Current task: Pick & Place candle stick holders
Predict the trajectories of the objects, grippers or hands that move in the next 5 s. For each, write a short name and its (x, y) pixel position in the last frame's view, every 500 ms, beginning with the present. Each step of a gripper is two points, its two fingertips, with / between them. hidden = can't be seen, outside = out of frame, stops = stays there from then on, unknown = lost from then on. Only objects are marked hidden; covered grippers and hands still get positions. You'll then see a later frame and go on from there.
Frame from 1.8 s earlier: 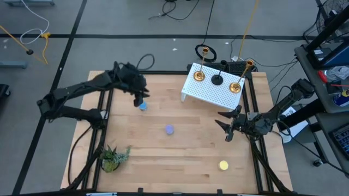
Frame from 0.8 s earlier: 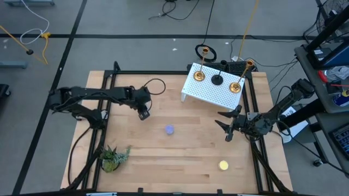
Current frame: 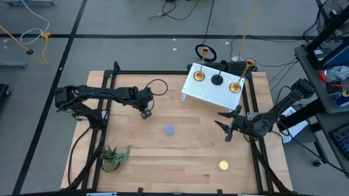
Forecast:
blue candle: hidden (159, 107) (184, 98) (193, 89) (193, 87) (195, 88) stops
robot's left gripper: (145, 105)/(145, 105) (159, 107)/(159, 107) (184, 101)/(184, 101) (193, 89)/(193, 89) (192, 88)/(192, 88) (196, 87)/(196, 88) (193, 81)/(194, 85) (171, 92)/(172, 97) (166, 105)/(166, 110) (169, 121)/(168, 125) (168, 123)/(167, 127)
robot's right gripper: (215, 120)/(218, 113) (215, 120)/(218, 113) (215, 119)/(218, 112) (215, 121)/(217, 114) (215, 121)/(217, 114) (215, 121)/(217, 114) (215, 121)/(217, 114) (212, 129)/(213, 122) (203, 134)/(203, 127) (202, 136)/(202, 129) (200, 130)/(201, 121)

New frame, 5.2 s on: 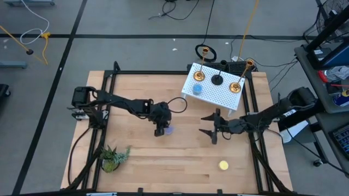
purple candle: (168, 130) (175, 128) (184, 127) (186, 127) (186, 127) (188, 126) (194, 120) (201, 113) (214, 96) stops
robot's left gripper: (168, 124)/(168, 127) (175, 123)/(175, 123) (187, 121)/(187, 121) (187, 120)/(187, 120) (188, 121)/(188, 121) (188, 120)/(188, 121) (188, 119)/(188, 122) (182, 111)/(182, 114) (171, 101)/(172, 104) (169, 95)/(170, 98) (167, 94)/(168, 97)
robot's right gripper: (199, 129)/(201, 119) (192, 133)/(193, 124) (183, 132)/(184, 122) (183, 134)/(183, 124) (182, 132)/(182, 123) (182, 132)/(182, 124) (182, 132)/(183, 125) (189, 123)/(190, 116) (206, 96)/(210, 89) (207, 94)/(212, 88) (206, 92)/(211, 85)

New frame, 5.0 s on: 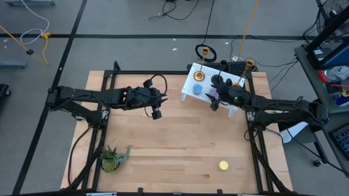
yellow candle: (223, 166) (223, 166) (223, 166) (223, 166) (223, 165) (222, 163) (220, 160) (214, 152) (209, 142) (209, 131) (215, 120)
robot's right gripper: (206, 92)/(211, 85) (209, 105)/(211, 95) (220, 145)/(214, 136) (225, 160)/(219, 153) (224, 170)/(216, 161) (222, 172)/(215, 163) (219, 168)/(213, 159) (210, 158)/(207, 150) (202, 146)/(202, 138) (202, 136)/(201, 128) (211, 120)/(212, 112)

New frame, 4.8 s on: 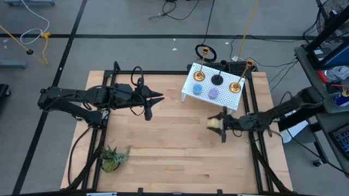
yellow candle: (213, 124) (219, 115) (224, 106) (229, 99) stops
robot's left gripper: (163, 94)/(164, 97) (163, 94)/(164, 97) (163, 94)/(164, 97) (163, 94)/(164, 97) (156, 93)/(157, 96) (136, 94)/(137, 97) (135, 101)/(135, 104) (135, 110)/(135, 114) (136, 114)/(136, 117) stops
robot's right gripper: (206, 127)/(207, 120) (218, 105)/(222, 98) (223, 98)/(229, 93) (222, 98)/(229, 93) (226, 90)/(233, 84) (226, 106)/(226, 101) (219, 118)/(219, 118) (219, 125)/(218, 122) stops

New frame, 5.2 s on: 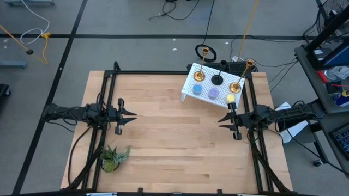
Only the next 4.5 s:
robot's right gripper: (218, 127)/(217, 124) (218, 127)/(217, 124) (218, 126)/(218, 123) (220, 123)/(219, 120) (219, 120)/(218, 117) stops

